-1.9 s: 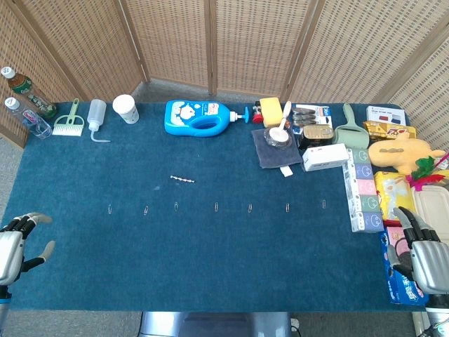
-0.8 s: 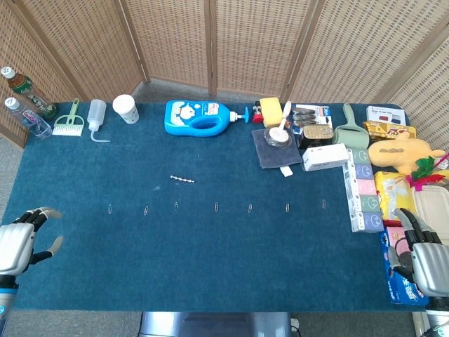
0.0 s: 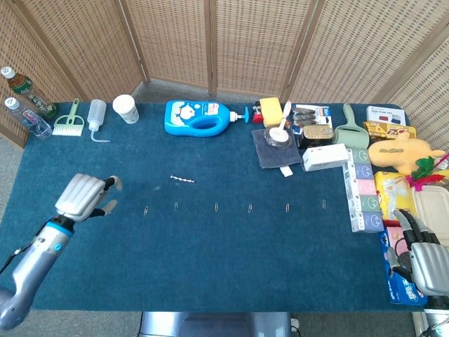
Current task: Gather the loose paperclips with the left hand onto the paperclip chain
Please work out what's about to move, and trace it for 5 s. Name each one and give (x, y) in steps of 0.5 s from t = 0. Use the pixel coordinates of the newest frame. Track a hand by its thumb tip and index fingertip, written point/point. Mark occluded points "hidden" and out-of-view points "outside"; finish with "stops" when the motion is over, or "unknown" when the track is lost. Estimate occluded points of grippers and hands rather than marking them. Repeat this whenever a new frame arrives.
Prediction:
left robot hand: (115, 201)/(120, 188) (155, 183)/(159, 176) (174, 180)/(178, 171) (180, 179)/(183, 172) (184, 180)/(186, 175) (189, 180)/(190, 176) (192, 181)/(194, 177) (192, 181)/(193, 177) (189, 180)/(190, 176) stops
right robot hand: (389, 248)/(395, 211) (389, 246)/(394, 209) (391, 244)/(396, 206) (394, 243)/(400, 206) (397, 244)/(404, 206) (403, 244)/(410, 207) (407, 245)/(415, 208) (409, 246)/(418, 209) stops

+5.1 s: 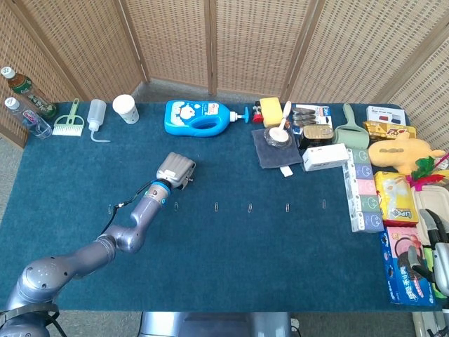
silver beaded chain: (182, 178) (182, 178) (182, 178) (182, 178) (180, 177) (173, 174) (133, 189) (114, 203) (114, 210) (118, 207) (123, 199)
left robot hand: (187, 179)/(189, 176) (188, 180)/(189, 176) (187, 180)/(189, 176) (187, 181)/(188, 177) (186, 180)/(187, 177) (178, 179)/(178, 174) (138, 194)/(139, 189) (119, 208)/(120, 203) (119, 214)/(120, 209) (124, 211)/(124, 206) (130, 204)/(130, 199)
right robot hand: (411, 246)/(421, 210) (412, 247)/(423, 211) (414, 248)/(425, 211) (415, 249)/(426, 211) (416, 248)/(427, 211) (407, 246)/(418, 209) (395, 245)/(402, 208) (388, 246)/(394, 209) stops

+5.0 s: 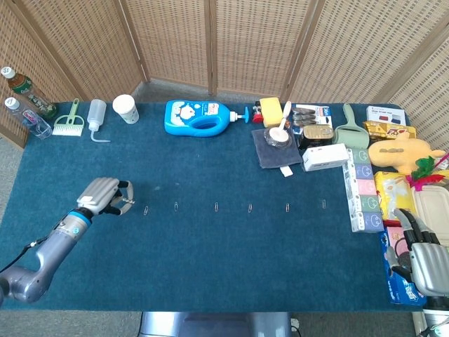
silver beaded chain: (123, 199) (163, 203) (180, 207) (184, 205) (176, 200) (183, 200) (184, 194) (181, 189) (190, 193) (215, 206) (224, 210)
left robot hand: (130, 204)/(130, 199) (168, 208)/(169, 203) (185, 212)/(186, 208) (189, 210)/(189, 206) (180, 205)/(181, 202) (187, 206)/(188, 202) (188, 199)/(189, 195) (185, 195)/(186, 191) (195, 198)/(195, 194) (219, 211)/(220, 207) (227, 215)/(229, 210)

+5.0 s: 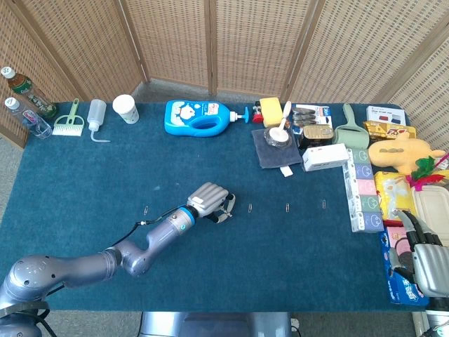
silver beaded chain: (224, 210) (222, 208) (193, 199) (153, 204) (149, 211) (152, 209) (162, 190) (174, 173) (187, 174) stops
metal paperclip: (146, 210) (146, 210) hidden (146, 210) (146, 210) hidden hidden hidden hidden (184, 170) (184, 170)
left robot hand: (227, 215)/(229, 211) (225, 213)/(227, 209) (197, 204)/(198, 200) (158, 209)/(159, 204) (154, 216)/(155, 212) (157, 214)/(158, 210) (167, 196)/(168, 191) (179, 178)/(180, 174) (188, 175)/(193, 163) (161, 187)/(168, 165) (96, 215)/(100, 191)
right robot hand: (391, 249)/(398, 211) (395, 249)/(402, 212) (389, 248)/(394, 211) (380, 247)/(384, 211) (380, 249)/(383, 212) (381, 249)/(385, 213) (382, 249)/(387, 212) (384, 248)/(389, 211) (386, 246)/(392, 210) (382, 241)/(387, 204) (379, 239)/(382, 203)

